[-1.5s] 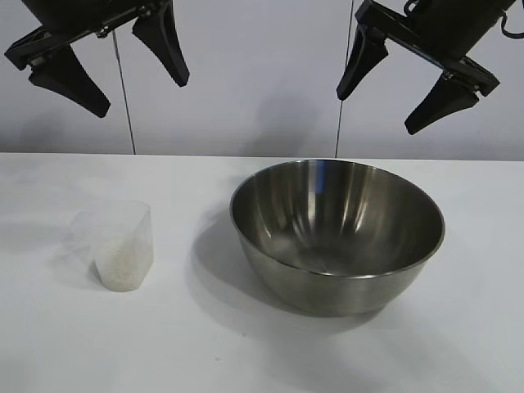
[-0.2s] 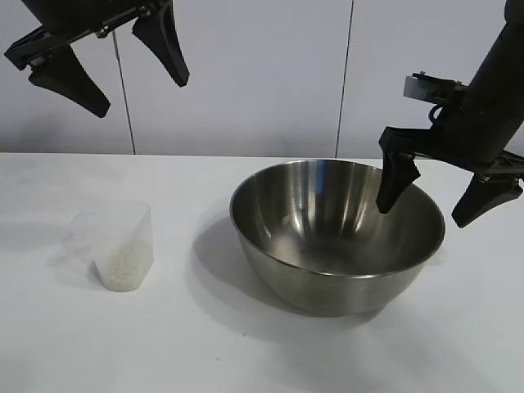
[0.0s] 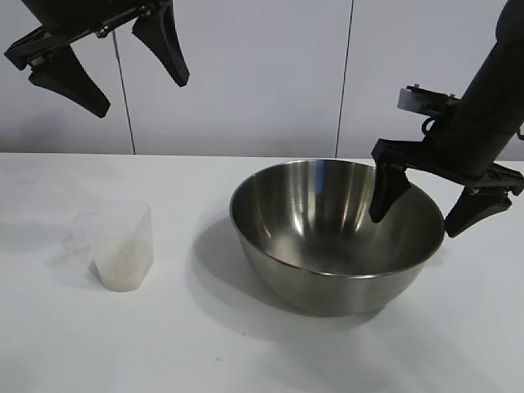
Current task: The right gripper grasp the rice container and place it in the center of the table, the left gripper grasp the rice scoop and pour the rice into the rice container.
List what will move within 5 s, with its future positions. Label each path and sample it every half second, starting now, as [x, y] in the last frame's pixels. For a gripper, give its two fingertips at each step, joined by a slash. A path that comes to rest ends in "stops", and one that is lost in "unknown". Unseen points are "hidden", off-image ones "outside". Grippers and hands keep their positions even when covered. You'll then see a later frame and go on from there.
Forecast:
stainless steel bowl: [337, 237] [330, 235] [323, 233] [325, 204] [279, 227] [275, 243] [276, 249] [277, 258] stops
robot's right gripper: [392, 227]/[441, 237] [390, 249]/[407, 252] [395, 246]/[396, 246] [399, 216]/[400, 216] [351, 233]/[352, 233] [353, 246]/[353, 246] [354, 250]/[354, 250] [334, 247]/[374, 255] [335, 141]/[384, 158] [360, 136]/[409, 156] [360, 136]/[409, 156]

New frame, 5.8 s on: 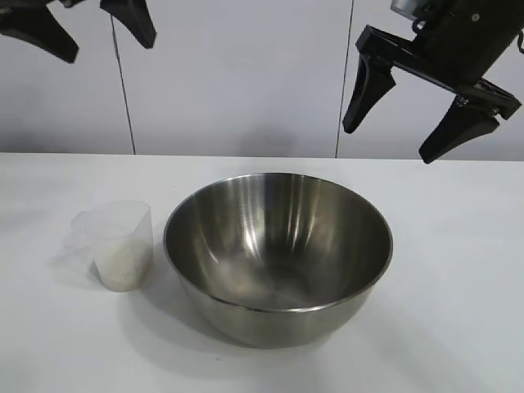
clear plastic rice scoop cup: [118, 244] [118, 244] [118, 244] [118, 244] [118, 244] [118, 243] [119, 243] [121, 243] [126, 242] [126, 241] [109, 237]
robot's left gripper: [84, 54]/[132, 47] [16, 68]/[68, 71] outside/[30, 211] outside/[46, 285] [22, 258]/[70, 275] [41, 227]/[88, 242] [45, 258]/[90, 274] [51, 269]/[96, 281] [60, 256]/[104, 267] [69, 241]/[107, 247] [79, 242]/[97, 245]

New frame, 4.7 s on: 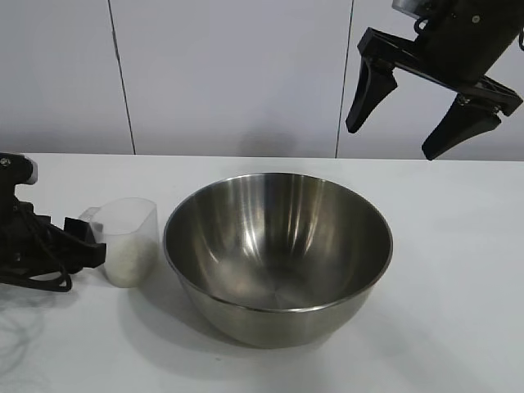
clear plastic rice scoop cup: [124, 241] [102, 235] [110, 207] [119, 137] [195, 131] [243, 142] [242, 161] [242, 181] [243, 187] [255, 183] [257, 181]
robot's left gripper: [72, 241]/[104, 246] [86, 230]/[91, 230] [95, 203]/[96, 203] [103, 123]/[103, 123] [189, 100]/[189, 100] [244, 110]/[244, 110] [267, 145]/[267, 146] [269, 145]/[269, 146] [277, 139]/[277, 139] [300, 140]/[299, 140] [308, 147]/[307, 147]
robot's right gripper: [367, 138]/[416, 154] [367, 138]/[416, 154] [367, 137]/[415, 154] [367, 137]/[415, 154] [370, 139]/[418, 155] [377, 143]/[426, 156] stops

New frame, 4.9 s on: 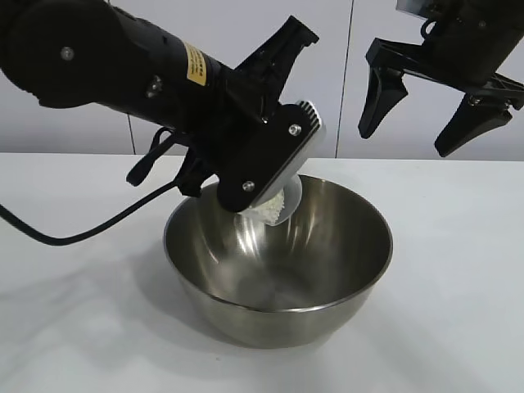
clear plastic rice scoop cup: [258, 182] [254, 177] [254, 175] [255, 175] [255, 175] [256, 173] [282, 151] [293, 108] [290, 60] [273, 39] [141, 90]
robot's left gripper: [305, 144]/[305, 145] [313, 152]/[313, 152] [320, 155]/[319, 155] [320, 156]/[319, 156] [320, 157]/[320, 157] [319, 158]/[319, 158] [326, 121]/[325, 121] [313, 70]/[313, 70] [276, 11]/[277, 11] [252, 3]/[253, 3] [121, 80]/[121, 80]

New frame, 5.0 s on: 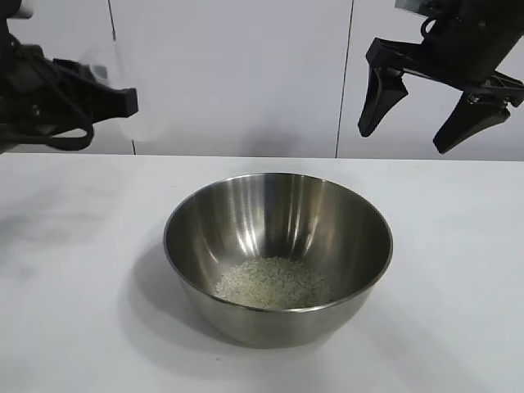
clear plastic rice scoop cup: [129, 94] [115, 131] [109, 175] [110, 224] [112, 235] [117, 236] stops
robot's left gripper: [115, 88]/[116, 88] [90, 130]/[91, 130] [97, 202]/[98, 202] [98, 232]/[98, 232] [87, 238]/[99, 242] [64, 255]/[99, 267] [39, 251]/[80, 266] [11, 196]/[62, 208] [12, 178]/[64, 186] [34, 88]/[88, 73] [86, 106]/[136, 72]
robot's right gripper: [380, 140]/[429, 150] [379, 136]/[426, 146] [378, 135]/[425, 146] [375, 134]/[423, 146] [375, 134]/[422, 146] [374, 134]/[422, 146] [374, 134]/[422, 146] [374, 134]/[422, 146] [374, 134]/[422, 146] [374, 134]/[422, 146] [370, 131]/[417, 145]

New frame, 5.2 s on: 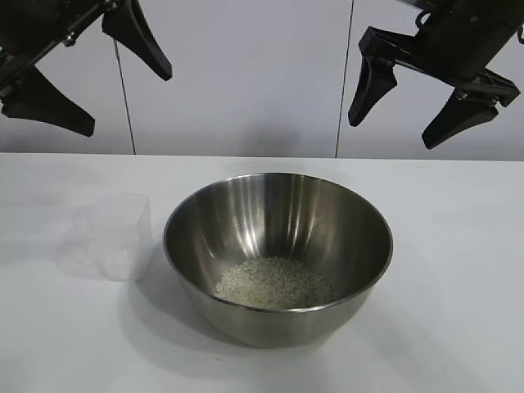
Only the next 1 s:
robot's left gripper: [105, 127]/[154, 93] [131, 142]/[178, 111] [131, 143]/[178, 113]

